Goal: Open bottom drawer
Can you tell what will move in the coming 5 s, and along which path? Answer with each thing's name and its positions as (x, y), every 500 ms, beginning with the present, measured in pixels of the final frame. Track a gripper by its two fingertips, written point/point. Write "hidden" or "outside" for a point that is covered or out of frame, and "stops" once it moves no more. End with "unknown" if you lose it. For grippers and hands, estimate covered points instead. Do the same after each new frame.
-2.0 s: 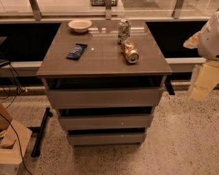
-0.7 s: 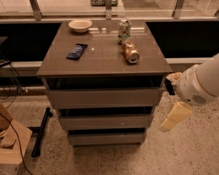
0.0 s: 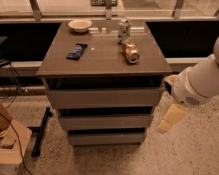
white robot gripper with yellow fingers: (159, 132)/(165, 79) (148, 142)/(157, 94) (141, 146)/(152, 102) (135, 148)/(147, 106) (125, 150)/(139, 112) (118, 152)/(133, 119) (115, 153)/(129, 124) (114, 152)/(129, 126) (112, 152)/(128, 127) (111, 153)/(127, 129) (110, 152)/(126, 132)

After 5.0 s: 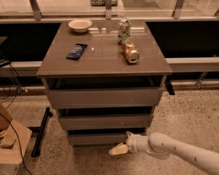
grey drawer: (106, 138) (106, 138) (106, 138) (106, 138) (106, 138) (106, 138) (106, 138) (106, 139) (106, 141) stops
white robot gripper with yellow fingers: (110, 152)/(126, 132) (109, 150)/(126, 132) (107, 148)/(124, 133) (107, 146)/(123, 131) (107, 143)/(123, 130) (108, 142)/(122, 130) (109, 140)/(122, 130) (111, 139)/(120, 132) (107, 143)/(117, 134) (106, 145)/(121, 133) (110, 148)/(121, 138)

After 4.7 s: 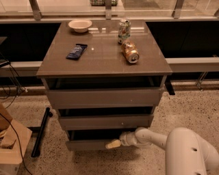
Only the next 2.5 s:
grey drawer: (106, 141) (107, 143) (107, 145) (107, 146) stops
white robot gripper with yellow fingers: (106, 147)/(121, 135) (112, 148)/(121, 140) (113, 152)/(122, 143) (112, 156)/(122, 145) (111, 161)/(123, 148) (114, 165)/(123, 151)

